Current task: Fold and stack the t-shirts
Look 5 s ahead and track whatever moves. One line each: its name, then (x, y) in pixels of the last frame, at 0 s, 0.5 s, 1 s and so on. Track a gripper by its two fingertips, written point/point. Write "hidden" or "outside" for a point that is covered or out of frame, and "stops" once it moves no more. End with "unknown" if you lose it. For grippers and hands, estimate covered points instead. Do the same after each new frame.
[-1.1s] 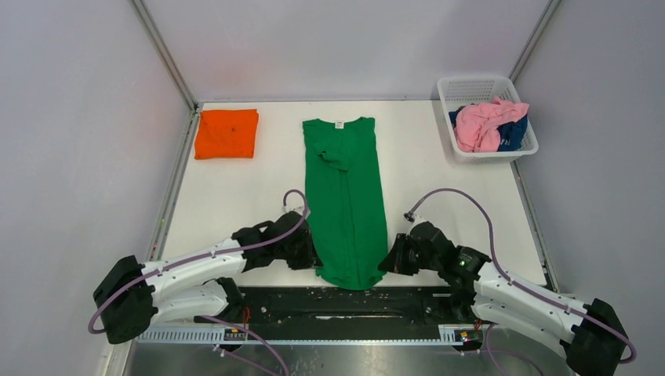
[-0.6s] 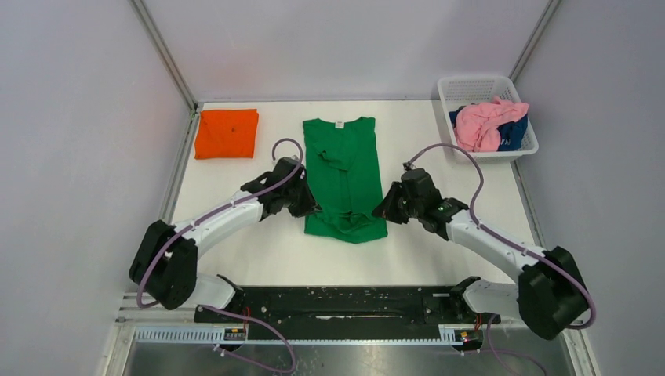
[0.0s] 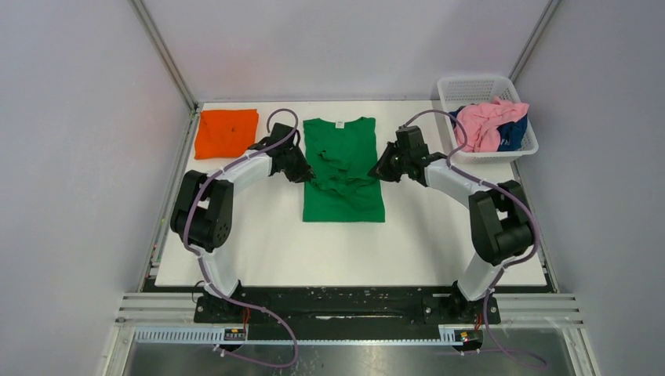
green t-shirt: (342, 171) (342, 170) (342, 170) (342, 178) (342, 207) (340, 213) (338, 210) (339, 207) (333, 201) (306, 170) (277, 141)
robot's left gripper: (312, 178)/(315, 176) (295, 167)/(315, 152) (298, 223)/(317, 213) (316, 217)/(317, 217) (301, 243)/(302, 242) (295, 208)/(295, 208) (301, 178)/(302, 178) (292, 172)/(316, 161) (298, 202)/(317, 196) (299, 181)/(300, 181) (251, 122)/(253, 122)
robot's right gripper: (370, 173)/(371, 174) (367, 153)/(387, 164) (374, 213)/(391, 219) (378, 219)/(378, 219) (382, 259)/(382, 259) (383, 227)/(383, 227) (384, 199)/(384, 199) (380, 172)/(396, 188) (391, 194)/(410, 207) (402, 193)/(425, 202) (413, 190)/(437, 199)

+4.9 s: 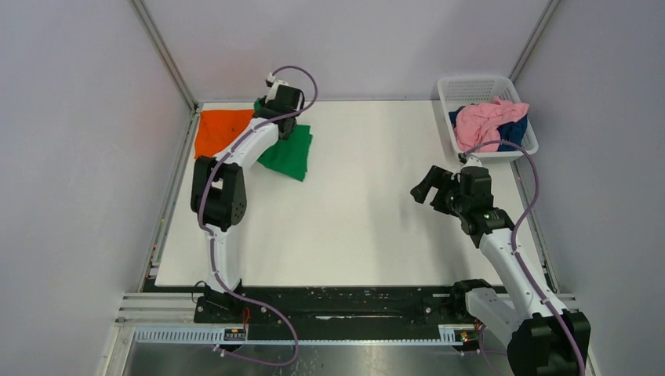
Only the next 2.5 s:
green t-shirt: (282, 143) (242, 123) (237, 122) (229, 132) stops
robot's left gripper: (257, 127)/(258, 127) (226, 98)/(227, 98) (216, 95)/(217, 95) (187, 118)/(212, 116) (211, 119)/(239, 103) (269, 197)/(295, 193)
robot's right gripper: (412, 191)/(436, 199) (414, 190)/(439, 199) (414, 191)/(439, 200) (414, 191)/(439, 200) (421, 191)/(446, 201) (427, 198)/(452, 208)

